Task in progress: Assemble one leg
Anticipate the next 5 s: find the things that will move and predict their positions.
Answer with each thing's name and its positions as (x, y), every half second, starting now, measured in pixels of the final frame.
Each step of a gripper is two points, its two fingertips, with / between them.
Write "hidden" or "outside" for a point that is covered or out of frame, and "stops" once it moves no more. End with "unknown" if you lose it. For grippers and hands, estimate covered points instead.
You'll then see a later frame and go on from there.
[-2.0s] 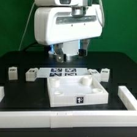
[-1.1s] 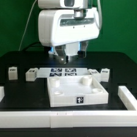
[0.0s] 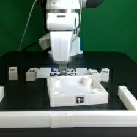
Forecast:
white square tabletop: (77, 91) (77, 91) (77, 91) (77, 91) (77, 91) (77, 92) (77, 92) (84, 98) (94, 100) stops
robot gripper: (64, 74)/(65, 67) (76, 78)/(72, 70) (73, 78)/(70, 70) (72, 85)/(70, 76) (69, 86)/(67, 79) (68, 83)/(68, 81) (68, 83)/(68, 81) (75, 88)/(74, 86) (86, 90)/(85, 88) (84, 91)/(83, 88) (84, 94)/(82, 85)

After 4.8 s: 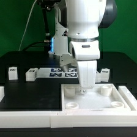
robot gripper: (84, 93)/(82, 86) (84, 95)/(81, 84) (85, 81)/(86, 72) (84, 73)/(91, 66) (82, 69)/(100, 65) (87, 69)/(109, 68) (89, 69)/(111, 70) (92, 67)/(114, 69) (92, 66)/(114, 68) (96, 69)/(118, 71) (98, 71)/(119, 73)

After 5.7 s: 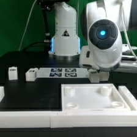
white table leg with tags: (104, 74) (101, 74) (100, 75) (101, 75) (102, 75) (104, 73) (104, 65) (105, 64) (102, 63) (102, 64) (106, 67)
white table leg with tags: (94, 76) (89, 76) stops
robot gripper: (99, 72)/(120, 74) (94, 73)/(115, 75) (93, 73)/(115, 75) (94, 73)/(114, 75) (95, 73)/(112, 74) (99, 71)/(108, 72) (99, 63)/(109, 63) (100, 61)/(110, 62) (97, 60)/(107, 60) (97, 61)/(108, 60) (100, 64)/(112, 63)

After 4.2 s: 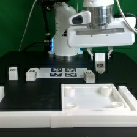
white table leg with tags: (100, 62) (104, 66) (108, 69) (111, 70) (116, 71) (121, 74) (119, 76) (118, 81) (119, 87) (119, 90) (120, 92)
robot gripper: (95, 60)/(106, 59) (98, 62)/(109, 61) (101, 65)/(113, 64) (104, 66)/(117, 64) (109, 67)/(122, 65) (113, 70)/(127, 68) (111, 72)/(125, 69) (109, 78)/(124, 75) (111, 83)/(125, 80) (108, 86)/(128, 83) (104, 88)/(131, 84)

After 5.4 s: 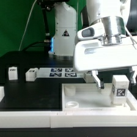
white square tabletop: (94, 100) (94, 100) (94, 100) (94, 100) (94, 100) (94, 101) (95, 101) (97, 100) (98, 100) stops
white table leg with tags: (120, 92) (120, 92) (120, 92) (120, 92) (120, 92) (119, 92) (119, 92) (120, 91) (123, 91) stops
robot gripper: (103, 88)/(132, 84) (105, 82)/(135, 77) (105, 82)/(136, 79) (104, 82)/(136, 79) (104, 83)/(136, 79) (108, 83)/(131, 80) (112, 82)/(127, 83) (115, 79)/(127, 85) (117, 77)/(132, 86) (115, 78)/(136, 87) (116, 80)/(135, 85)

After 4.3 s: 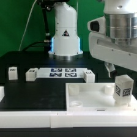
robot gripper: (114, 77)/(136, 88) (116, 79)/(136, 85) (117, 82)/(134, 83) (118, 84)/(133, 81) (119, 81)/(132, 84) (119, 78)/(133, 86) (115, 79)/(136, 87) (112, 84)/(136, 82) (115, 87)/(136, 79) (118, 85)/(132, 83) (115, 82)/(128, 86)

